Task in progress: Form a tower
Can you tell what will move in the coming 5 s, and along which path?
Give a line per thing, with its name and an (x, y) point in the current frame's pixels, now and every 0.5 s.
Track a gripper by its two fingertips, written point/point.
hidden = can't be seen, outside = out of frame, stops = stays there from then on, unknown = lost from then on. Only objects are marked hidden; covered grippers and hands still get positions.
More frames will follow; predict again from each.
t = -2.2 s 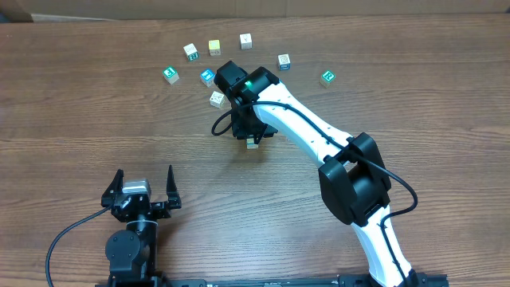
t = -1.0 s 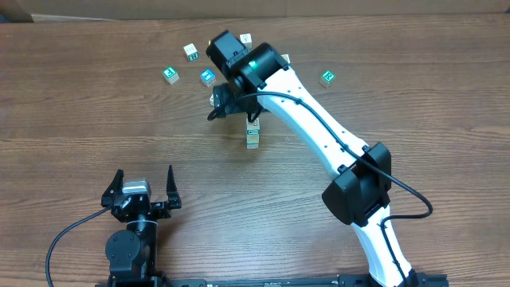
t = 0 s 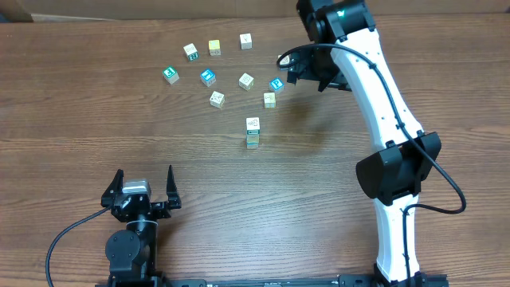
robot's right gripper: (300, 82)/(340, 87) (304, 83)/(345, 89) (263, 99)/(302, 99) (236, 120)/(276, 116) (241, 133)/(278, 129) (240, 137)/(276, 133) (241, 135)/(272, 132) (239, 134)/(271, 131) (228, 96)/(260, 93) (297, 75)/(307, 75) (364, 75)/(364, 75)

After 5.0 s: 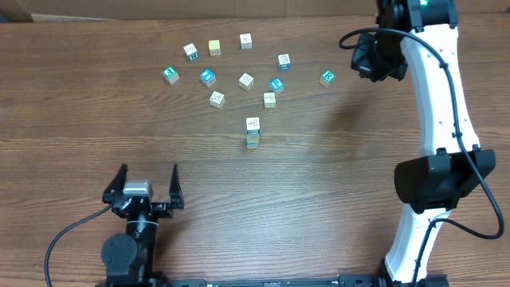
robot's left gripper: (127, 166)/(172, 166) (125, 155)/(172, 155) (182, 133)/(189, 131) (214, 147)/(214, 147) (225, 142)/(226, 142) (229, 138)/(229, 138) (229, 140)/(229, 140) (227, 138)/(227, 138) (235, 139)/(235, 138) (237, 142)/(237, 142) (240, 141)/(240, 141)
robot's right gripper: (364, 75)/(364, 75) (366, 74)/(366, 74) (350, 84)/(350, 84) (314, 115)/(314, 115) (292, 134)/(292, 134) (287, 134)/(287, 134) (287, 134)/(287, 134) (284, 134)/(284, 134) (273, 136)/(273, 136) stops

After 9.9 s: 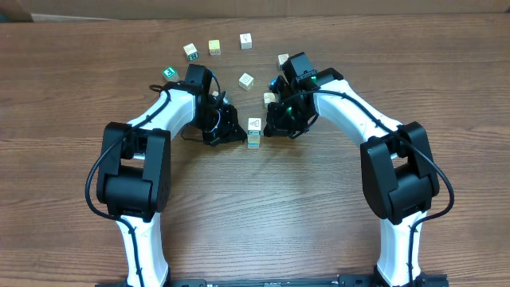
robot's left gripper: (244, 137)/(244, 136) (244, 137)/(244, 137) (244, 137)/(244, 137) (244, 137)/(244, 137) (244, 137)/(244, 137) (228, 134)/(228, 134) (205, 126)/(212, 123) (165, 130)/(196, 116) stops
robot's right gripper: (267, 133)/(267, 133) (268, 135)/(268, 135) (267, 132)/(267, 132) (262, 133)/(262, 133) (264, 134)/(264, 134) (272, 136)/(272, 136) (270, 88)/(296, 87) (238, 111)/(277, 103) (241, 123)/(276, 117) (236, 134)/(267, 126) (239, 136)/(269, 127)

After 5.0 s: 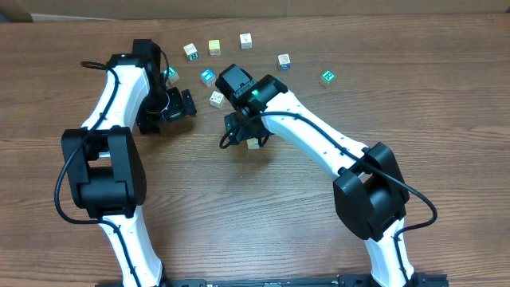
robot's right gripper: (239, 136)/(269, 127) (238, 135)/(266, 127) (241, 139)/(266, 131) (246, 137)/(260, 133) (249, 136)/(257, 134) stops

